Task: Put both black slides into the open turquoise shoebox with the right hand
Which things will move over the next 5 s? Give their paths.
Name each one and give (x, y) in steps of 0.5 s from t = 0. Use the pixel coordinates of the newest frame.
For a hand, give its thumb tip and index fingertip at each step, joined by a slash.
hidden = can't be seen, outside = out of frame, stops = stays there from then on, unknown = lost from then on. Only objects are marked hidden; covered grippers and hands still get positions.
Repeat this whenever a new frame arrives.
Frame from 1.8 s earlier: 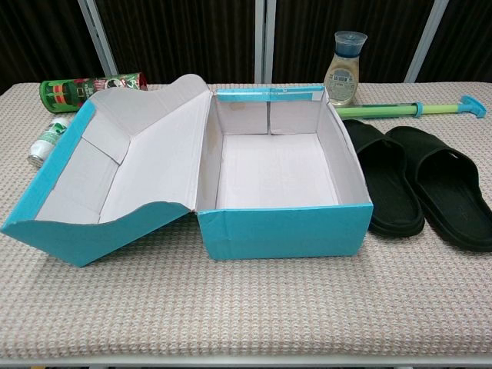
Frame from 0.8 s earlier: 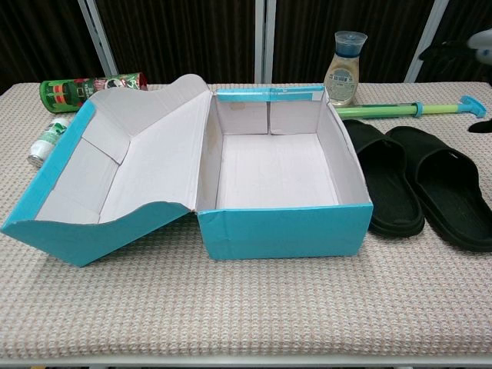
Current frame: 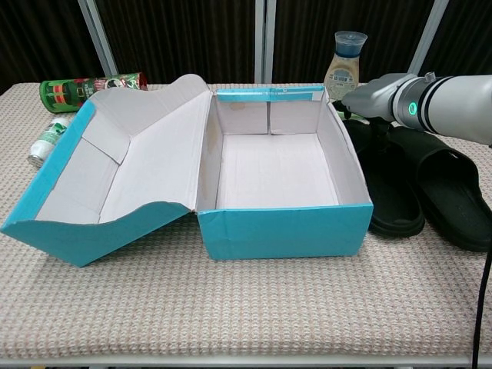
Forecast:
black slide sandal: (382, 178) (381, 180) (382, 164) (395, 130) (385, 69) (288, 86) (230, 113) (214, 129) (220, 146) (224, 159) (224, 164)
right robot hand: (380, 150)/(331, 108) (376, 155)/(339, 123) (376, 135)/(341, 110) (402, 98)/(368, 68) (397, 43)/(369, 12) (304, 65)/(280, 29) (249, 91)/(232, 55) (236, 108)/(222, 73) (241, 129)/(229, 91) (239, 144)/(231, 108) (242, 162)/(227, 110)

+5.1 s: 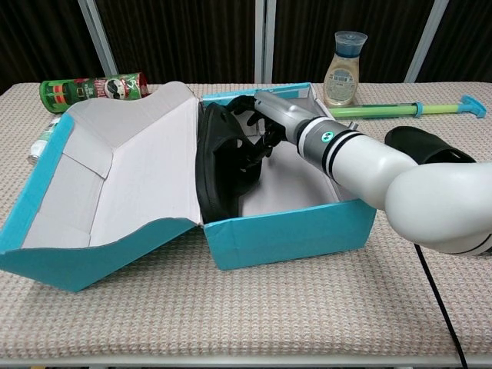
black slide sandal: (224, 165) (225, 165) (225, 165) (225, 165) (227, 165) (234, 164) stops
right robot hand: (242, 165)/(226, 111) (245, 144)/(239, 73) (266, 115)/(248, 45) (250, 128)/(209, 74) (221, 155)/(175, 112) (232, 163)/(188, 116) (289, 127)/(244, 57) (448, 101)/(411, 18) (467, 158)/(411, 108) (458, 164)/(396, 122) (454, 163)/(392, 119)

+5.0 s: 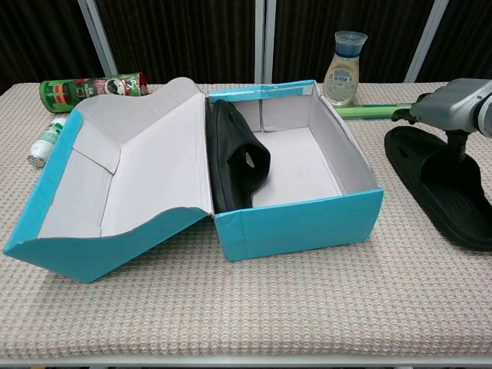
black slide sandal: (444, 186) (448, 191) (437, 171) (458, 82) (340, 105) (292, 123) (285, 145) (288, 137) (289, 139) (288, 153) (288, 155)
right robot hand: (454, 163)/(392, 119) (444, 168)/(400, 134) (431, 143)/(397, 112) (467, 55)/(430, 22) (345, 66)/(313, 38) (297, 86)/(271, 59) (287, 115)/(261, 84) (293, 116)/(258, 63) (298, 125)/(257, 58) (300, 140)/(256, 74) (281, 146)/(242, 85)

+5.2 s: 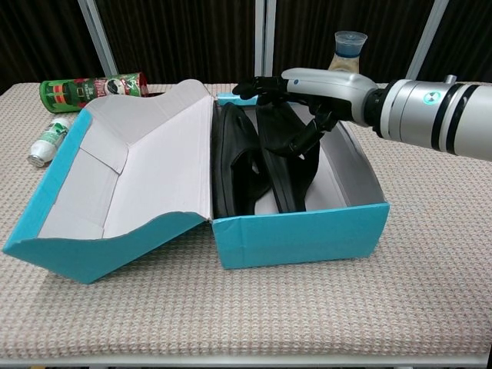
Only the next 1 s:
right robot hand: (268, 149)/(233, 92) (273, 161)/(243, 115) (314, 106)/(286, 44)

